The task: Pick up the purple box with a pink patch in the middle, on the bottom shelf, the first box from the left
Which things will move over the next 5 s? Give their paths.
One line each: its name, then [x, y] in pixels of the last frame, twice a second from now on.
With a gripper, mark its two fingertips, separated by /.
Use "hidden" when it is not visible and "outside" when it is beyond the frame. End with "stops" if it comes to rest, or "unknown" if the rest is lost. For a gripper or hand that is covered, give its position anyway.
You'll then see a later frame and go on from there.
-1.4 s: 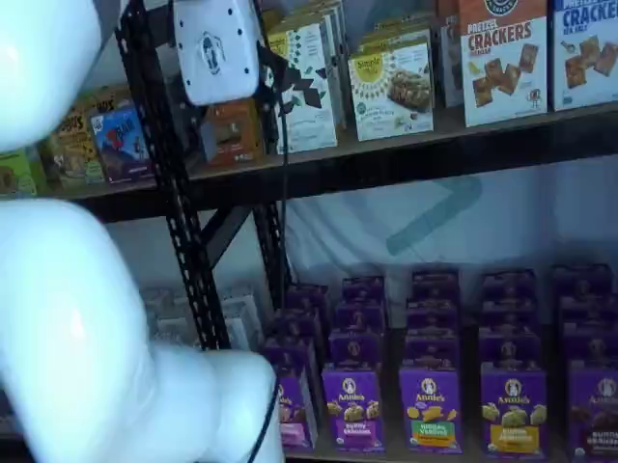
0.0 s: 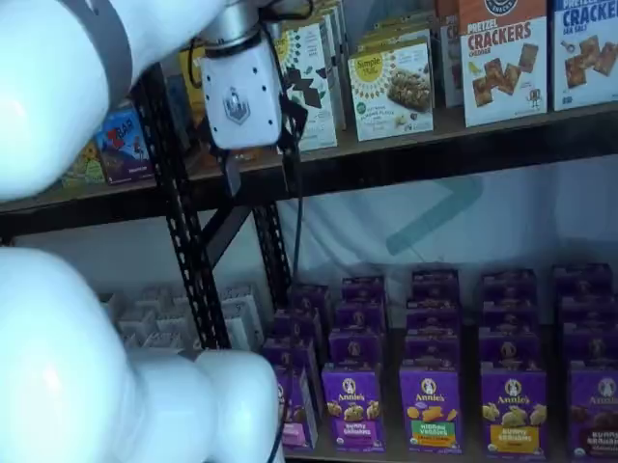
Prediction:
gripper: [236, 187]/[289, 183] [245, 220]/[296, 217] [253, 256]/[302, 255] [264, 293]/[311, 292] [264, 326]/[310, 328] [267, 344]/[311, 348] [272, 359]/[314, 361] [271, 370]/[311, 374] [274, 381]/[313, 385] [278, 387]/[316, 390] [282, 378]/[318, 381]

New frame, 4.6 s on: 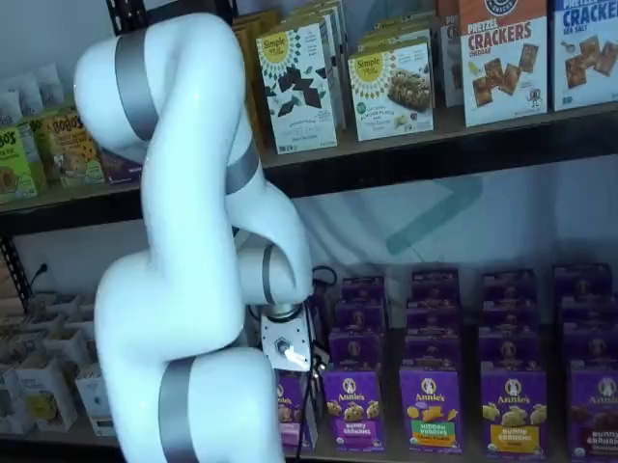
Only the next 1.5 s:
gripper: [279, 386]/[317, 389] [282, 377]/[319, 380] [282, 376]/[316, 378] [281, 370]/[313, 370]

